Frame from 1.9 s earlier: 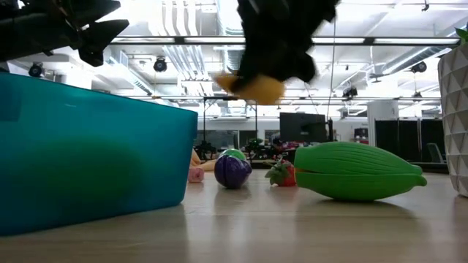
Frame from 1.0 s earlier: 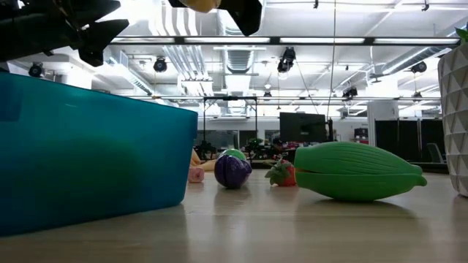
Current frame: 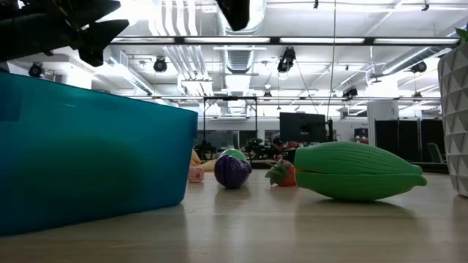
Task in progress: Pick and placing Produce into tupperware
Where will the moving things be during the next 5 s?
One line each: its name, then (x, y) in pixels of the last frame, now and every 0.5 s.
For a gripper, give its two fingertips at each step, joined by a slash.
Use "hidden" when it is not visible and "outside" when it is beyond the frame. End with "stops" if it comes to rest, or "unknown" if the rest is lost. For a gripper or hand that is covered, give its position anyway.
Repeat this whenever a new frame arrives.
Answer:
yellow toy squash: hidden (140, 22) (132, 45) (111, 85) (119, 91) (124, 95) hidden hidden hidden hidden hidden
robot's right gripper: outside (111, 7)/(125, 31) (111, 40)/(126, 60) (72, 82)/(94, 96) (100, 99)/(118, 109) (102, 102)/(119, 112) (104, 105)/(126, 117) (100, 102)/(124, 115) (54, 14)/(80, 39) outside outside

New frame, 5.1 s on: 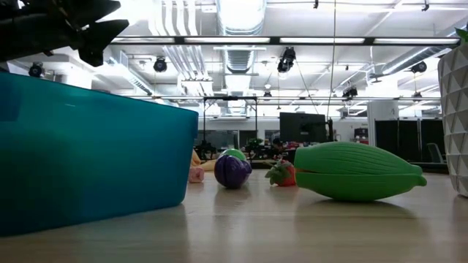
robot's right gripper: outside outside (315, 49)/(315, 55) (307, 70)/(311, 80) (271, 118)/(284, 123) (282, 161)/(292, 156) (285, 181)/(294, 173) (288, 184)/(295, 179) (293, 184)/(295, 183) (294, 181)/(295, 181) (287, 162)/(288, 162)

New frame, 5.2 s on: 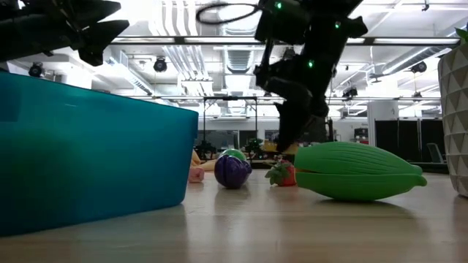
slim yellow toy produce: (282, 148) (275, 95) (269, 43) (263, 9) (218, 6) (149, 14) (132, 77) (140, 103) (142, 106) (144, 108) (145, 110)
robot's right gripper: (279, 151)/(279, 151) (243, 92)/(243, 92) (247, 10)/(247, 10) (249, 6)/(249, 6) outside (143, 15)/(143, 15) (129, 79)/(129, 80) (139, 110)/(139, 110) (142, 112)/(143, 114) (143, 113)/(146, 117) (143, 112)/(147, 116)

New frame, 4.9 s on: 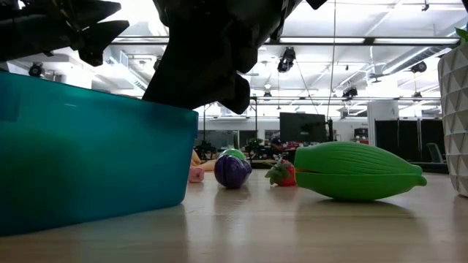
robot's right gripper: (143, 112)/(147, 116) (142, 111)/(147, 117) (66, 4)/(91, 43) outside/(113, 30) (204, 100)/(202, 105) (239, 19)/(237, 33) outside (352, 17)/(336, 61) (362, 123)/(343, 133) (370, 199)/(349, 183) (371, 207)/(350, 190)

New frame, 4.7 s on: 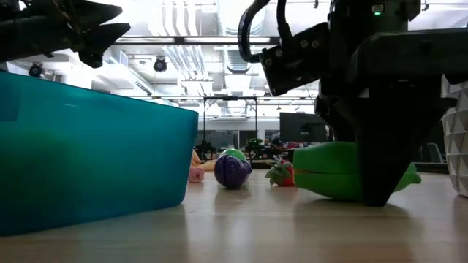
green toy corn in husk: (354, 172) (348, 171) (332, 164) (286, 113) (259, 57) (231, 1) (128, 6) (111, 58) (126, 89) (122, 81) (128, 80)
teal tupperware container: (89, 153) (89, 153) (89, 153) (89, 153) (89, 153) (89, 153) (89, 153) (89, 153) (98, 126) (104, 149) (107, 153)
robot's right gripper: (372, 208)/(350, 189) (366, 204)/(350, 190) (347, 197)/(334, 184) (254, 115)/(249, 115) outside/(216, 20) outside/(205, 7) outside/(109, 17) (84, 69)/(107, 94) (108, 115)/(128, 131) (101, 104)/(122, 121) (121, 111)/(139, 126)

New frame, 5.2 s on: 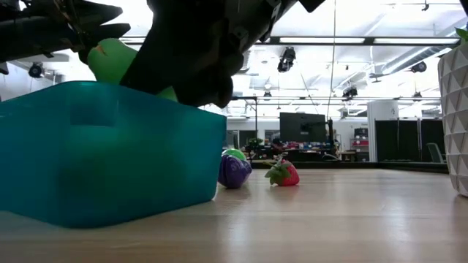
green toy corn in husk: (132, 80) (151, 93) (151, 91) hidden hidden hidden hidden hidden hidden hidden hidden
robot's right gripper: (120, 101)/(138, 117) (143, 120)/(158, 131) (144, 121)/(158, 131) (140, 117)/(158, 130) (103, 33)/(125, 58) outside outside/(178, 10) (277, 1)/(268, 24) (331, 29)/(315, 47) (318, 59)/(302, 80) (307, 73)/(289, 87)

